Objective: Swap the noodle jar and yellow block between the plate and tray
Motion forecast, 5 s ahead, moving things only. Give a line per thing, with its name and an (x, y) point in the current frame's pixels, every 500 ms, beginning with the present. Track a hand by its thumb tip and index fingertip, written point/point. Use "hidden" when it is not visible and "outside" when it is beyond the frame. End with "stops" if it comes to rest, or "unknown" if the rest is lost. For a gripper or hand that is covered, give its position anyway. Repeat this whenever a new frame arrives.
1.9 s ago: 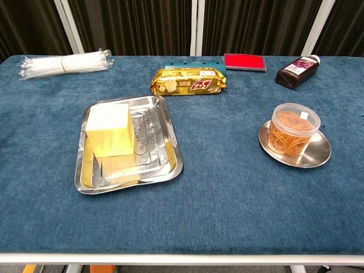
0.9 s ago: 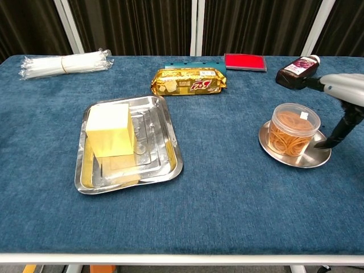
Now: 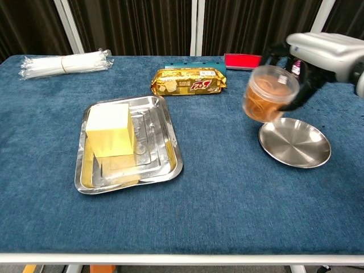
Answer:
clear jar with orange noodles: (270, 94) (222, 97) (204, 112) stops
yellow block: (110, 130) (110, 130) (110, 130) (110, 130) (110, 130) (110, 130) (120, 123) (190, 128) (237, 150) (243, 162) (242, 164)
left hand: outside outside outside outside (51, 139)/(68, 61) (95, 146)/(112, 82) (118, 135)/(130, 88) (189, 141)/(202, 90) (237, 167)/(250, 107) (232, 176)/(255, 100) (191, 117)/(211, 41)
right hand: (279, 110)/(260, 65) (231, 109)/(211, 72) (217, 120)/(196, 79) (234, 105)/(210, 45) outside outside outside outside outside outside outside

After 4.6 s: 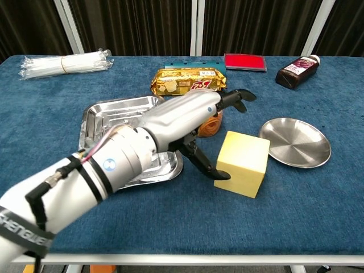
clear jar with orange noodles: (203, 113) (203, 113) (203, 113) (205, 108) (181, 101) (141, 104) (138, 114) stops
yellow block: (242, 164) (242, 164) (242, 164) (242, 164) (242, 164) (242, 164) (242, 164) (242, 164) (242, 164) (241, 163) (249, 144)
left hand: (229, 177)/(255, 98) (181, 102)/(200, 27) (199, 125)/(221, 67) (204, 121)/(222, 76) (181, 115)/(197, 79) (137, 118)/(156, 72) (95, 118)/(113, 54) (46, 102)/(59, 29) outside outside outside
right hand: outside outside outside outside outside outside outside outside (289, 161)/(229, 97) (269, 180)/(212, 130) (268, 158)/(226, 121)

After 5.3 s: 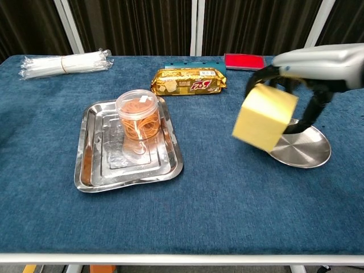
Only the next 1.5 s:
yellow block: (265, 117) (298, 130) (300, 135) (300, 135)
right hand: (282, 131)/(246, 96) (316, 140)/(282, 104) (329, 140)/(287, 84) outside

